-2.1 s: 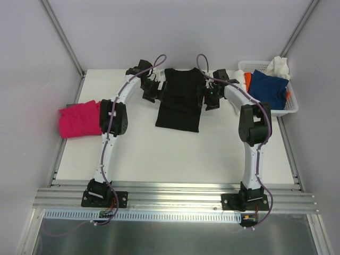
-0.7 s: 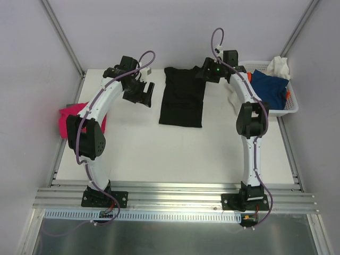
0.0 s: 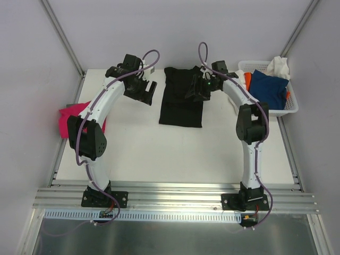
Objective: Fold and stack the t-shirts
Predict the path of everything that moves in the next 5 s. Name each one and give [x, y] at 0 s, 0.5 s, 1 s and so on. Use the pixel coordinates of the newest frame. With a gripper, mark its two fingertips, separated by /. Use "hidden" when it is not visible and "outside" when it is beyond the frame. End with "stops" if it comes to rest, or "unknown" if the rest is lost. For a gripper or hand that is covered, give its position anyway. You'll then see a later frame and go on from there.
robot's left gripper: [137, 99]/[151, 104] [137, 107]/[151, 113] [145, 106]/[158, 112] [156, 111]/[167, 114] [161, 114]/[172, 118] [162, 117]/[173, 121] [160, 121]/[170, 124] [156, 121]/[166, 123] [157, 121]/[167, 123] [159, 122]/[167, 123] [162, 128]/[163, 128]
robot's right gripper: [185, 98]/[193, 101] [184, 90]/[193, 93] [192, 89]/[201, 92] [191, 96]/[199, 100] [186, 109]/[194, 113] [182, 94]/[190, 98] [193, 103]/[202, 106] [197, 122]/[203, 126] [198, 126]/[204, 129] [201, 128]/[204, 129] [203, 129]/[203, 129]

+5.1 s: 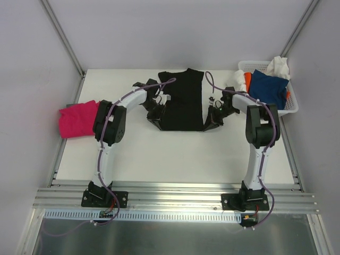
black t-shirt: [182, 101] [180, 105] [178, 105] [178, 103] [178, 101] [178, 101] [178, 101] [178, 101] [174, 102] [148, 108] [123, 119]
robot's left gripper: [162, 128]/[162, 129] [159, 122]/[159, 122] [157, 112]/[157, 113] [158, 95]/[161, 95] [146, 87]/[161, 92] [150, 96]/[165, 98] [148, 108]/[160, 104] [161, 106]/[168, 98] [168, 105]/[169, 105] [143, 106]/[144, 106] [114, 117]/[115, 116]
robot's right gripper: [203, 130]/[203, 130] [206, 121]/[206, 121] [203, 106]/[203, 106] [195, 89]/[196, 89] [196, 78]/[206, 82] [182, 89]/[190, 96] [180, 95]/[187, 103] [180, 96]/[187, 103] [179, 97]/[187, 104] [198, 91]/[206, 98] [201, 93]/[210, 100]

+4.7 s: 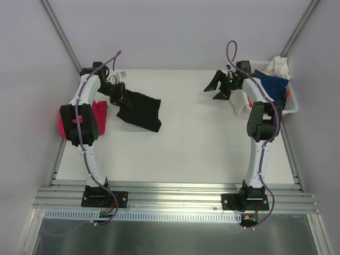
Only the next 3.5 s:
black t-shirt: [140, 110] [111, 117] [95, 114] [84, 113] [78, 114] stops
robot's left gripper: [132, 108]/[132, 107] [103, 114]/[104, 114] [89, 110]/[91, 110] [68, 111]/[69, 111] [65, 116]/[77, 112] [72, 84]/[93, 88] [128, 74]/[146, 82] [138, 77]/[156, 85]
robot's right gripper: [204, 91]/[213, 98] [201, 93]/[210, 100] [201, 93]/[209, 100] [199, 92]/[208, 100] [199, 94]/[207, 101] [201, 97]/[212, 103] [223, 90]/[236, 96] [250, 90]/[271, 94]

